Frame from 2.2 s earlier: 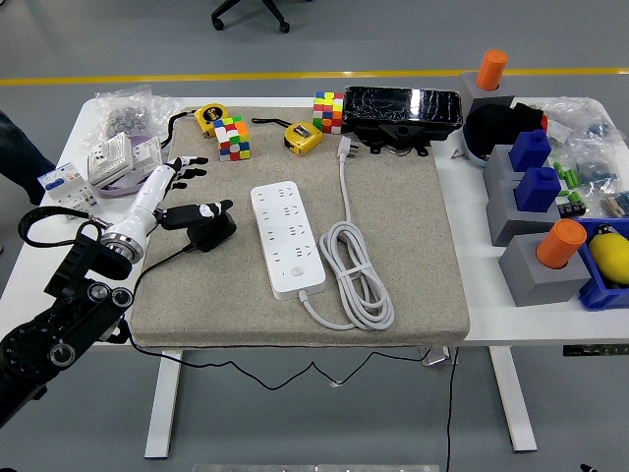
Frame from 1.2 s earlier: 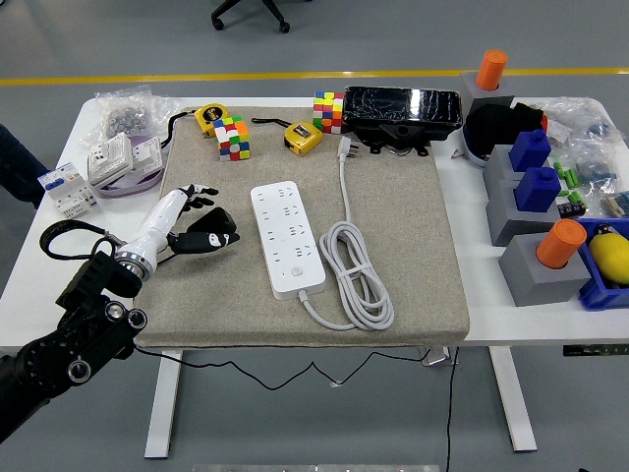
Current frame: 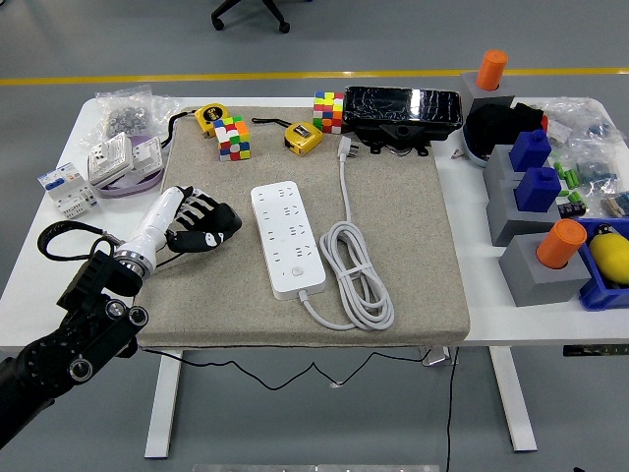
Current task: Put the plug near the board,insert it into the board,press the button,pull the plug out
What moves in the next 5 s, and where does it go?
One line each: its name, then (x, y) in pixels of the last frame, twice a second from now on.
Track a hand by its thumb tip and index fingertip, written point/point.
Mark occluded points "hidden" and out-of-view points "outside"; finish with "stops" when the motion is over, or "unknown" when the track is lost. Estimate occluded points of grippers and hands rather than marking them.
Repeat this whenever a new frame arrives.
black power adapter plug: (218, 224) (244, 221) (253, 232) (253, 235) (251, 237) (251, 238) (251, 238) (251, 238) (252, 235) (255, 233) (260, 231)
left robot hand: (223, 237)/(218, 205) (246, 235)/(244, 200) (254, 245)/(252, 209) (255, 249)/(253, 211) (253, 251)/(255, 213) (251, 244)/(253, 196) (250, 252)/(255, 210) (254, 260)/(257, 227) (276, 254)/(259, 219) (293, 249)/(284, 218) (311, 251)/(302, 220)
human hand on the left: outside outside outside outside (80, 11)/(91, 24) (188, 14)/(196, 35) (249, 88)/(254, 117) (289, 160)/(293, 192) stops

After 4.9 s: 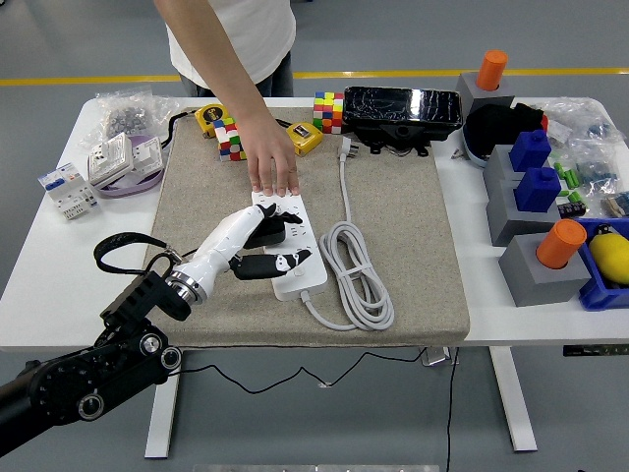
left robot hand: (311, 252)/(302, 221) (313, 249)/(305, 217) (318, 274)/(312, 241) (305, 307)/(307, 263) (297, 319)/(303, 270) (305, 305)/(309, 265) (318, 280)/(318, 254) (320, 262)/(318, 239) (316, 278)/(315, 254) (306, 302)/(305, 271) (301, 308)/(299, 266)
human hand on the left: (292, 162)/(296, 194) (292, 162)/(296, 194) (292, 162)/(296, 194) (292, 162)/(296, 194) (292, 162)/(296, 194) (249, 121)/(250, 147) (178, 51)/(173, 70) (98, 36)/(99, 44) (85, 51)/(97, 50) (3, 69)/(11, 54) outside
human hand on the right: outside outside outside outside outside outside (302, 3)/(306, 9) (317, 28)/(321, 38) outside outside outside

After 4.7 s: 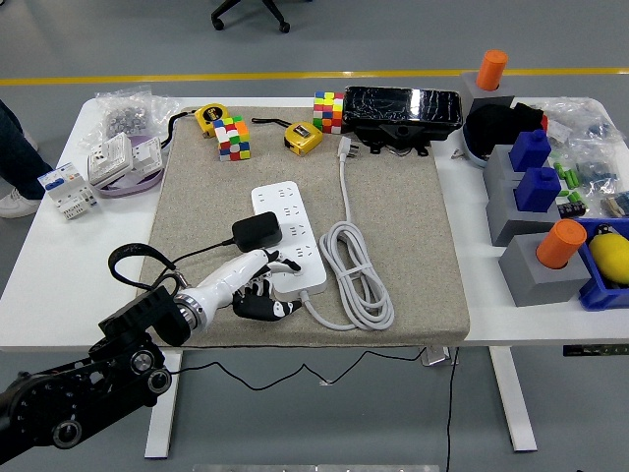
black power adapter plug: (258, 231) (258, 231) (258, 231) (258, 231) (258, 231) (258, 231) (258, 231) (258, 231) (260, 224) (236, 220) (221, 231)
left robot hand: (302, 304)/(300, 269) (301, 311)/(299, 264) (302, 315)/(301, 268) (299, 317)/(300, 272) (314, 255)/(308, 225) (308, 225)/(300, 197) (284, 237)/(279, 194) (272, 242)/(269, 202) (272, 235)/(269, 200) (248, 229)/(245, 197) (234, 243)/(231, 207)
human hand on the right: outside outside outside (41, 10)/(48, 20) (25, 2)/(28, 6) (26, 16)/(30, 24) (154, 119)/(178, 129) (229, 169)/(259, 187) (245, 174)/(275, 198) (247, 179)/(273, 183) outside

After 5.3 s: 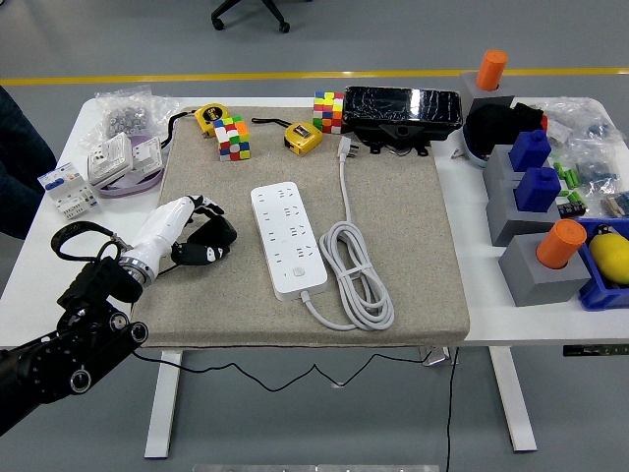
left robot hand: (226, 251)/(223, 212) (237, 207)/(209, 151) (176, 166)/(159, 148) (161, 160)/(145, 144) (154, 156)/(136, 140) (150, 153)/(133, 138) (146, 153)/(129, 137) (144, 152)/(126, 137) (146, 153)/(130, 139) stops

